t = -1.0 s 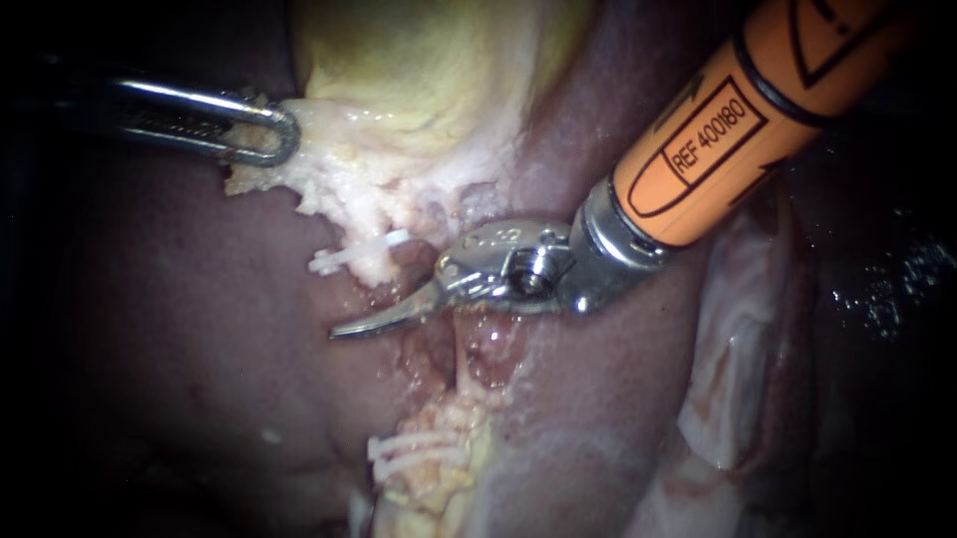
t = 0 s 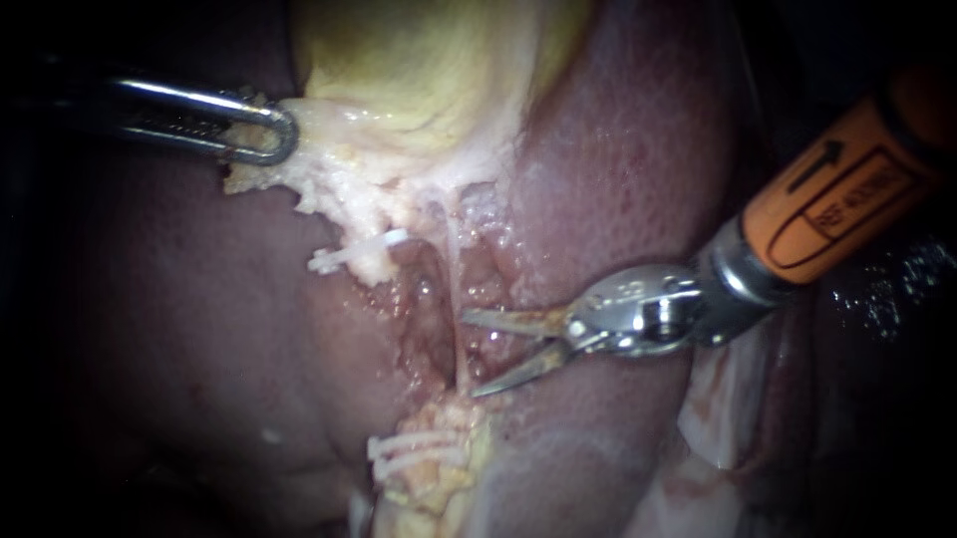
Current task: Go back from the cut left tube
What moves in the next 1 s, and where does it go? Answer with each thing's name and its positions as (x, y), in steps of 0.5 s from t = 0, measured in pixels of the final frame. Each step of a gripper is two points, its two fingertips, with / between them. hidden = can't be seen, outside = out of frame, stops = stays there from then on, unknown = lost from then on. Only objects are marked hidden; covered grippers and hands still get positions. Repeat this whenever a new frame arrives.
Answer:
left gripper: (296, 140)/(292, 146) (299, 140)/(295, 146) (356, 175)/(350, 179)
right gripper: (461, 317)/(473, 395) (585, 278)/(586, 360) (594, 276)/(594, 359)

